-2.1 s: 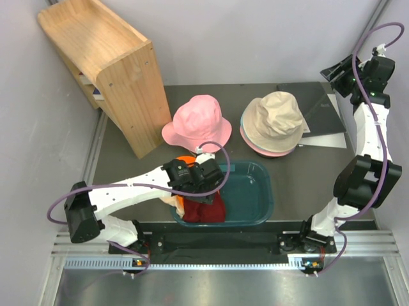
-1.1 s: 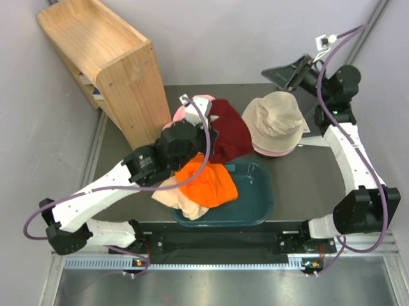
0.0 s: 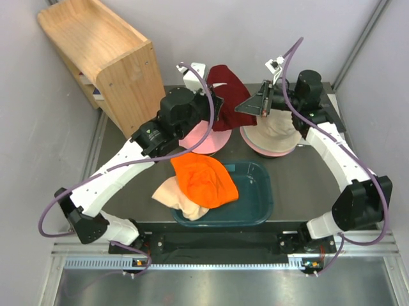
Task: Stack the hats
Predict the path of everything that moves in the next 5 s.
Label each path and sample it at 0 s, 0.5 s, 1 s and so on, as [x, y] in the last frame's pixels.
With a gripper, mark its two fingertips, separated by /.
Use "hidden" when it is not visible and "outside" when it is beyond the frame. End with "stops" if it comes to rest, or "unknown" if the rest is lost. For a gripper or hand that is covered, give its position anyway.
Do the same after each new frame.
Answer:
dark red bucket hat: [230, 101] [240, 110] [235, 121] [256, 103] [263, 98] [268, 99] [275, 103] [279, 108] [279, 111] [278, 112] [276, 116]
robot's left gripper: [221, 100]/[222, 100] [219, 92]/[238, 93] [188, 81]/[215, 77] [195, 84]/[222, 82] [219, 89]/[244, 92] [243, 91]/[249, 92] [256, 90]/[256, 90] [268, 99]/[268, 99] [269, 104]/[269, 104] [266, 110]/[266, 110] [262, 115]/[262, 115]
robot's right gripper: [234, 109]/[234, 109] [245, 109]/[245, 109] [247, 98]/[247, 98] [281, 79]/[281, 79] [289, 78]/[289, 78] [293, 84]/[293, 84] [301, 99]/[301, 99] [304, 110]/[304, 110] [310, 113]/[312, 122] [314, 95]/[317, 104] [298, 101]/[298, 109]

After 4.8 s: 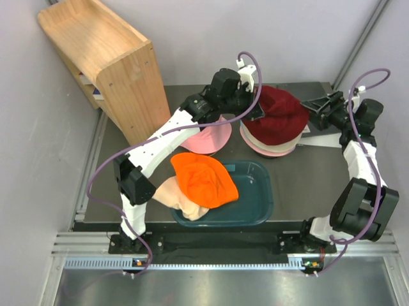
robot's left gripper: [263, 114]/[263, 114] [261, 116]/[261, 116] [267, 109]/[267, 109] [252, 104]/[271, 108] [235, 87]/[247, 85] [246, 98]/[255, 95] [248, 105]/[258, 102] [254, 98]/[260, 95] [255, 97]/[255, 97] [247, 101]/[247, 101] [244, 106]/[244, 106]
robot's right gripper: [301, 103]/[303, 113] [297, 103]/[297, 103] [308, 106]/[308, 106] [305, 116]/[305, 116] [304, 116]/[304, 116] [302, 113]/[302, 113] [299, 109]/[299, 110] [295, 108]/[296, 108] stops

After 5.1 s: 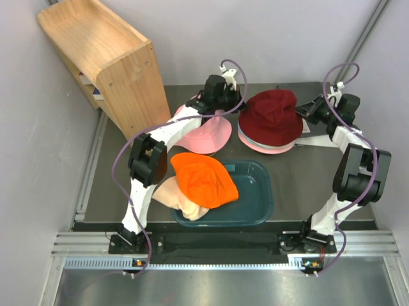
orange bucket hat: [204, 180] [204, 180] [204, 180] [204, 180] [205, 181] [206, 180] [208, 163] [219, 126] [229, 116] [229, 112] [229, 108]
robot's left gripper: [245, 107]/[245, 107] [235, 110]/[246, 111] [234, 87]/[253, 90] [217, 136]/[238, 145] [176, 173]/[194, 172] [182, 180]/[182, 180] [193, 153]/[193, 153] [205, 112]/[205, 112] [214, 100]/[214, 100] [217, 96]/[217, 96] [215, 89]/[215, 89]
robot's right gripper: [294, 110]/[294, 110] [299, 113]/[306, 121] [325, 102]/[335, 112] [329, 84]/[337, 94] [322, 79]/[329, 89] [319, 77]/[327, 87] [318, 26]/[328, 31] [234, 82]/[238, 80] [250, 87]/[254, 85] [256, 86]/[260, 84] [248, 100]/[250, 98]

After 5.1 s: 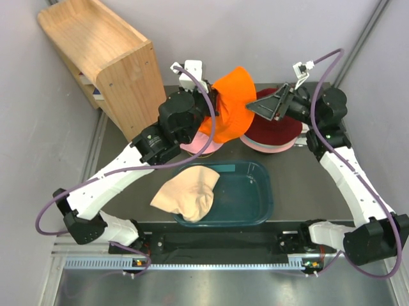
orange bucket hat: [229, 106] [234, 100] [245, 89] [256, 90] [264, 96] [269, 105] [272, 111] [273, 114] stops
robot's left gripper: [216, 89]/[216, 89] [216, 82]/[216, 82] [221, 62]/[227, 63] [205, 56]/[226, 54] [210, 61]/[230, 59] [212, 63]/[231, 61] [214, 70]/[232, 69] [236, 82]/[250, 80] [245, 88]/[255, 85] [247, 97]/[256, 94] [251, 99]/[257, 97]
robot's right gripper: [246, 105]/[247, 103] [250, 96]/[250, 96] [257, 78]/[257, 78] [281, 80]/[281, 80] [287, 96]/[287, 96] [297, 105]/[297, 105] [297, 120]/[297, 120] [298, 123]/[298, 123] [302, 118]/[302, 118] stops

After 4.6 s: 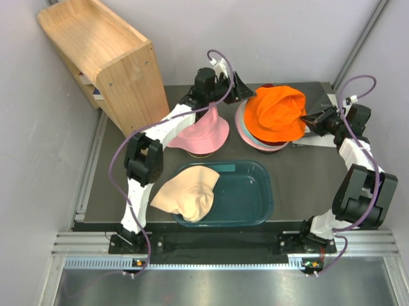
robot's left gripper: [248, 97]/[256, 94] [251, 99]/[257, 97] [254, 97]/[254, 97] [254, 94]/[254, 94] [252, 95]/[252, 95] [250, 91]/[254, 90] [255, 87]/[263, 85] [258, 86]/[265, 84] [255, 85]/[263, 84] [255, 86]/[263, 84] [258, 91]/[262, 90]
robot's right gripper: [302, 118]/[302, 118] [302, 118]/[302, 119] [302, 118]/[302, 119] [301, 119]/[303, 124] [298, 121]/[300, 129] [297, 124]/[298, 132] [296, 130]/[297, 131] [299, 120]/[299, 120] [300, 116]/[300, 116] stops

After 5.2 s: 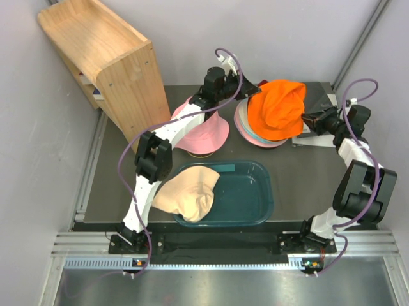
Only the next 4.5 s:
orange bucket hat: [276, 110] [276, 110] [275, 111] [270, 111] [266, 110] stops
robot's left gripper: [261, 90]/[261, 90] [258, 85]/[258, 85] [256, 89]/[256, 89] [254, 89]/[254, 89] [252, 90]/[252, 90] [246, 88]/[255, 87] [244, 82]/[259, 81] [238, 80]/[260, 87] [196, 178]/[217, 183] [190, 197]/[206, 199]
robot's right gripper: [300, 116]/[300, 116] [304, 109]/[304, 109] [299, 119]/[299, 119] [294, 120]/[294, 120] [287, 121]/[287, 121] [283, 127]/[288, 136] [307, 126]/[314, 137] [315, 105]/[321, 115] [311, 91]/[316, 101] [309, 94]/[314, 104]

